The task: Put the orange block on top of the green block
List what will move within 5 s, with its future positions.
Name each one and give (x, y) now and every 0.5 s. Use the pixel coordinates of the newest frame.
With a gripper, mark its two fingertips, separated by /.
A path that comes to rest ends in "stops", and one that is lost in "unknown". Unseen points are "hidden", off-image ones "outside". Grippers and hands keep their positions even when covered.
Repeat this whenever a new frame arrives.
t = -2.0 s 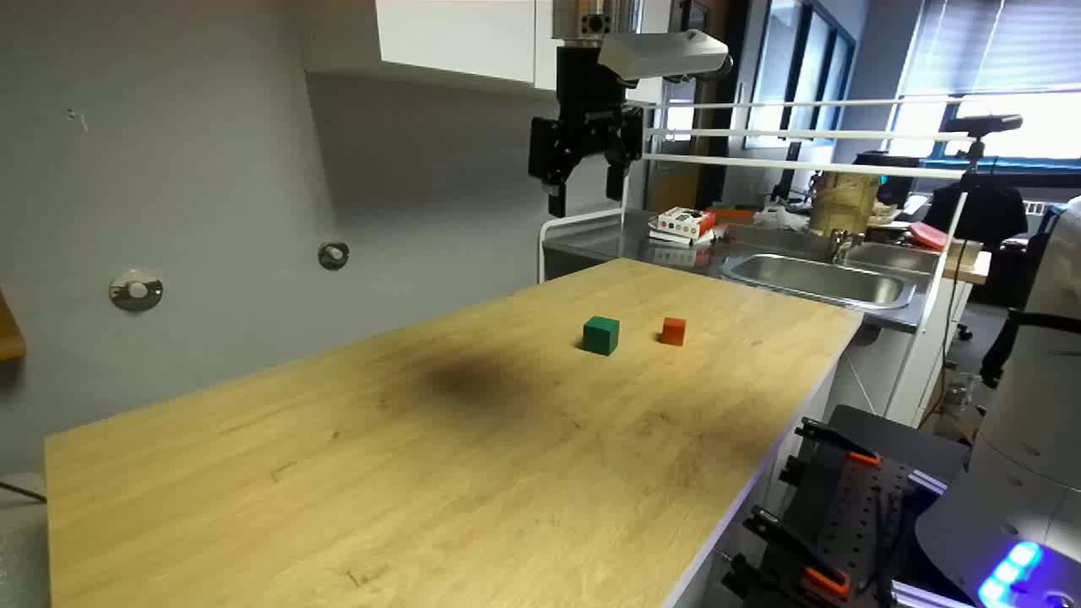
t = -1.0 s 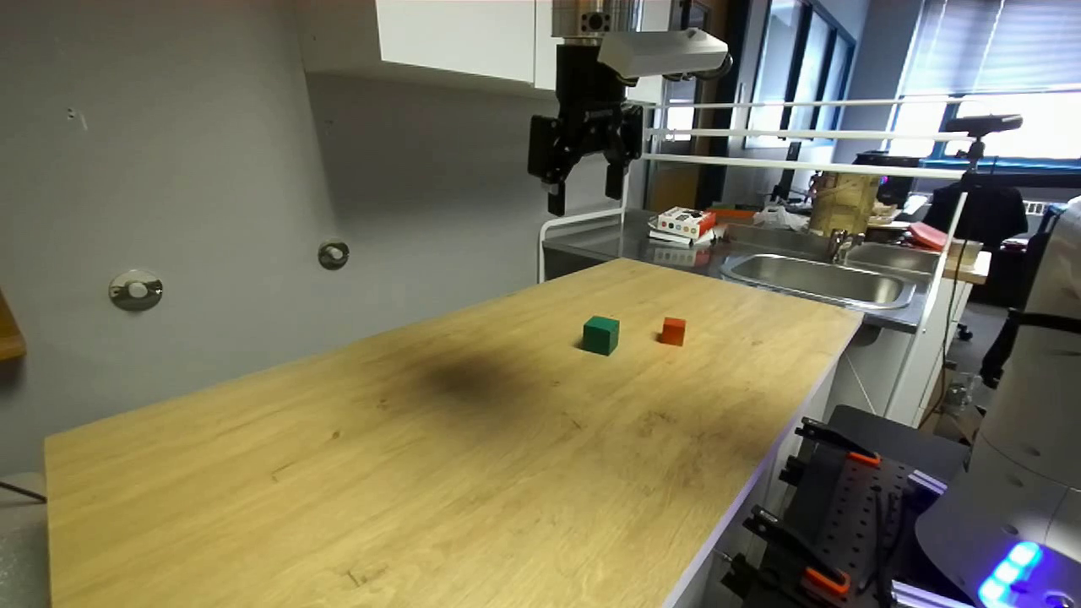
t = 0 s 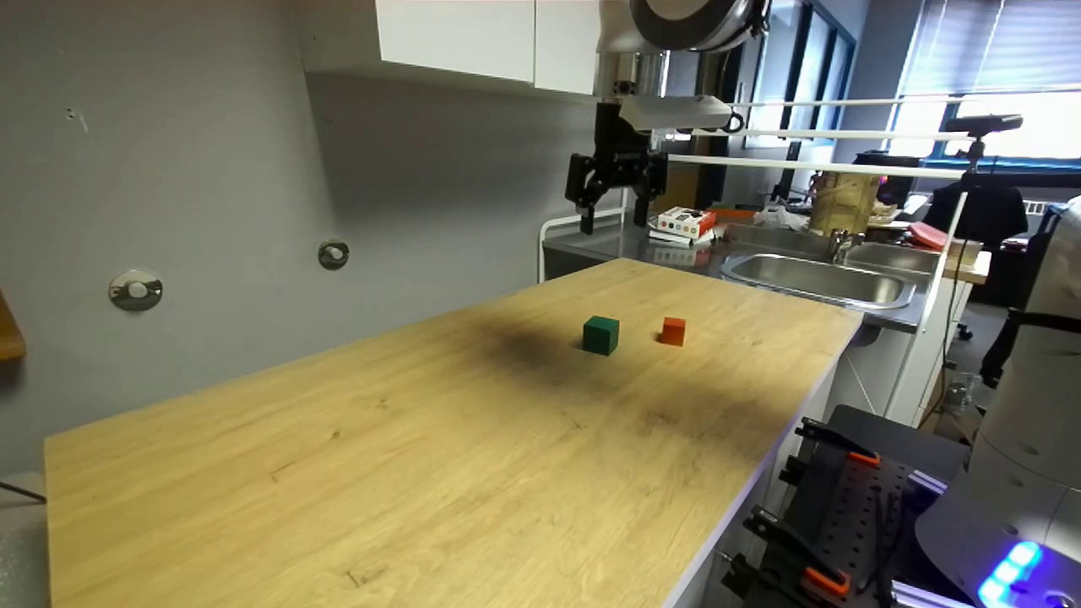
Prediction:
gripper: (636, 224)/(588, 230) (665, 266)/(619, 266) (691, 308)/(645, 302) (709, 322)/(662, 313) (712, 320)/(666, 309) (700, 308)/(655, 297) (687, 316)/(642, 307) (685, 330)/(642, 323) (675, 344)/(653, 341) (674, 339)/(652, 336) (661, 296)/(639, 294)

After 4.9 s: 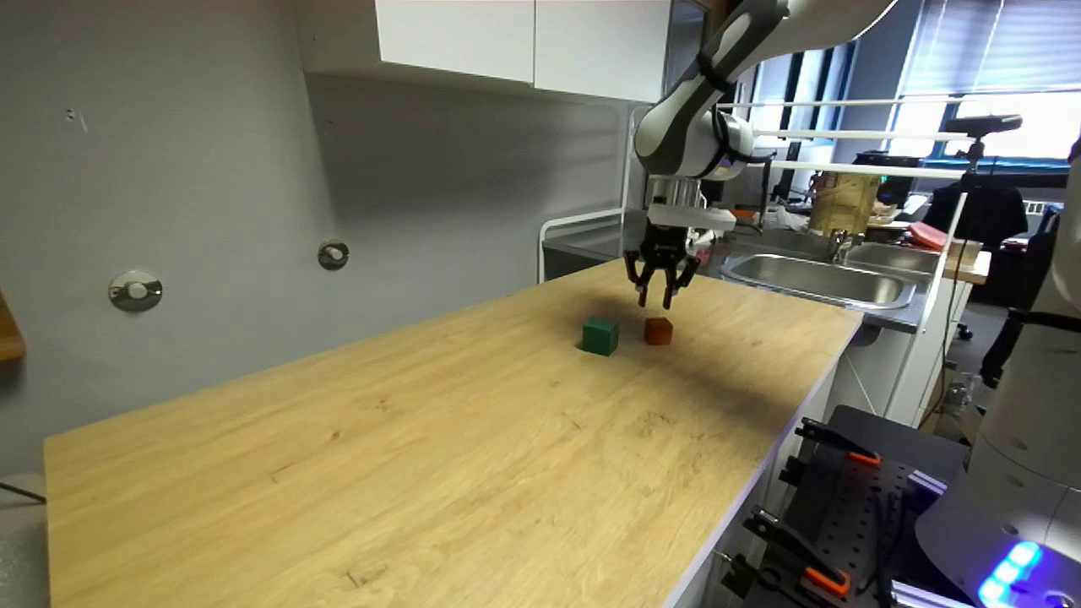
orange block: (659, 331) (659, 331) (659, 331) (659, 331) (658, 330) (657, 329) (653, 321) (634, 288) (609, 279) (603, 293) (598, 306)
gripper: (667, 309)/(644, 307) (655, 280)/(625, 280) (673, 299)/(628, 301) (679, 321)/(633, 325) (674, 335)/(640, 339) (672, 337)/(651, 339) (666, 327)/(645, 329) (647, 293)/(626, 294) (618, 284)/(598, 286) (607, 295)/(587, 298) (610, 313)/(590, 317)

